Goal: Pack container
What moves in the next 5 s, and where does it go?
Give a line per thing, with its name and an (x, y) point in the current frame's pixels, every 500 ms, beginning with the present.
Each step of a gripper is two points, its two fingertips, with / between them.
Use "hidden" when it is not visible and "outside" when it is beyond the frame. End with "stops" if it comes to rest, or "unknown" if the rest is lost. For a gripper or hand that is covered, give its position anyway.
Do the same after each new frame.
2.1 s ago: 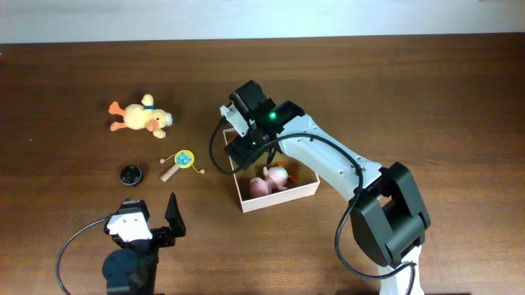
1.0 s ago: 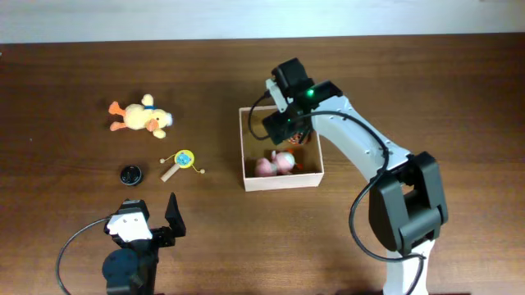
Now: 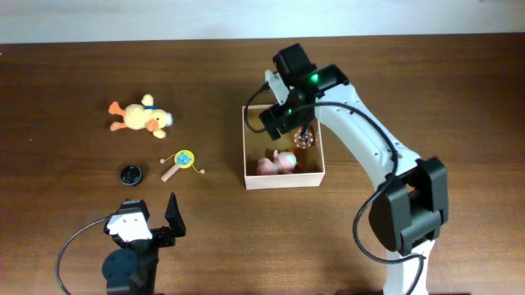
robot's left gripper: (130, 201)/(171, 195) (130, 201)/(171, 195) (130, 201)/(171, 195) (130, 194)/(172, 190) (129, 163)/(173, 161) (134, 121)/(175, 115) (145, 154)/(184, 148) (113, 173)/(157, 169) (96, 183)/(139, 175) (108, 186)/(146, 179) (110, 180)/(146, 173)
robot's right gripper: (267, 128)/(298, 111) (317, 77)/(356, 67) (430, 73)/(472, 83) (426, 83)/(465, 96) stops

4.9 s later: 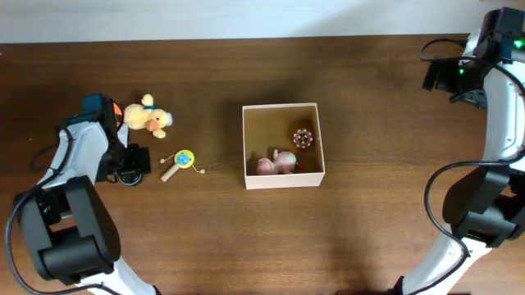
robot's left gripper: (109, 180)/(145, 173) (112, 177)/(147, 170) (124, 178)/(145, 173) (125, 178)/(144, 174) (126, 180)/(145, 175) (123, 132)/(143, 130) (184, 71)/(205, 74) (252, 73)/(273, 78) (289, 110)/(307, 117) (280, 121)/(298, 128) (273, 126)/(290, 132)

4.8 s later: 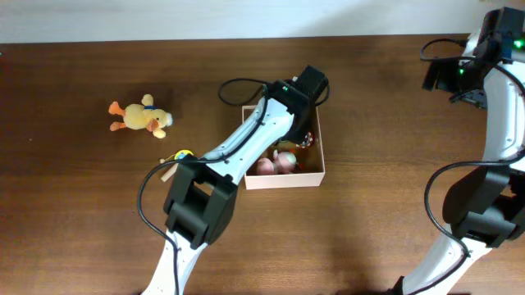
robot's left gripper: (276, 126)/(293, 133) (267, 121)/(285, 126) (269, 118)/(286, 123) (272, 121)/(289, 125) (267, 120)/(295, 127) (266, 116)/(294, 124) (224, 95)/(259, 104) (167, 107)/(201, 118) (158, 146)/(190, 154) (164, 171)/(193, 180) (167, 175)/(194, 186)

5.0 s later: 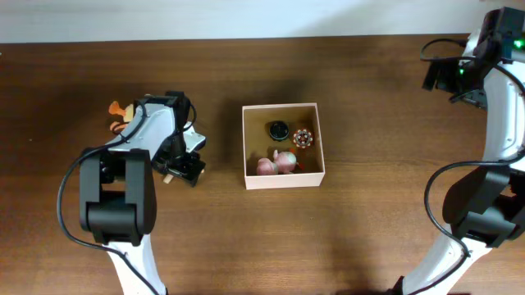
yellow rattle drum with wooden handle: (180, 164) (180, 164) (181, 165) (183, 165) (185, 134) (198, 99) (229, 66) hidden hidden hidden hidden
robot's left gripper: (167, 175)/(194, 186) (175, 168)/(189, 174) (173, 179)/(188, 184) (178, 179)/(183, 181) (179, 179)/(182, 180) (190, 105)/(194, 105) (243, 91)/(248, 92) (262, 112)/(267, 112) (259, 135)/(263, 135) (260, 141)/(264, 141) (256, 151)/(260, 151)

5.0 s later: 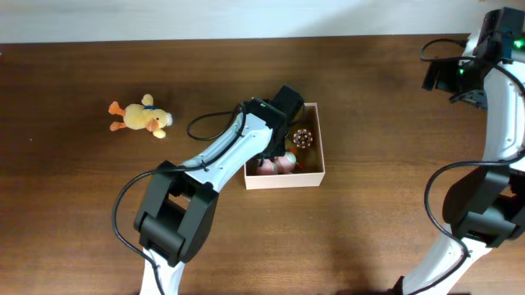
yellow plush duck: (142, 117) (142, 117) (142, 117) (142, 117) (142, 117) (142, 117) (142, 117) (142, 117) (146, 105) (150, 90) (165, 74)
robot's left gripper: (256, 151)/(260, 151) (247, 146)/(275, 145) (251, 137)/(279, 136) (229, 82)/(263, 82) (118, 69)/(157, 62) (128, 97)/(161, 92) (132, 105)/(162, 102) (137, 106)/(160, 104) (150, 108)/(150, 108) (152, 104)/(152, 104) (163, 59)/(164, 59)

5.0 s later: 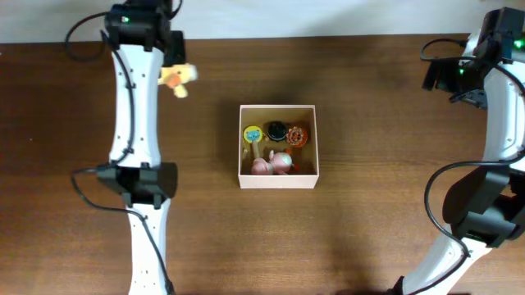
yellow plush duck: (165, 74) (241, 94) (273, 116) (280, 136) (285, 148) (285, 152) (287, 152) (288, 151) (291, 149) stops
robot's left gripper: (163, 59)/(164, 59) (252, 73)/(253, 73) (279, 103)/(279, 103) (279, 113)/(280, 113) (295, 146)/(295, 146) (288, 131)/(289, 131) (278, 128)/(303, 132) (277, 136)/(299, 140) (270, 126)/(299, 130) (263, 115)/(295, 120) (264, 114)/(294, 124)

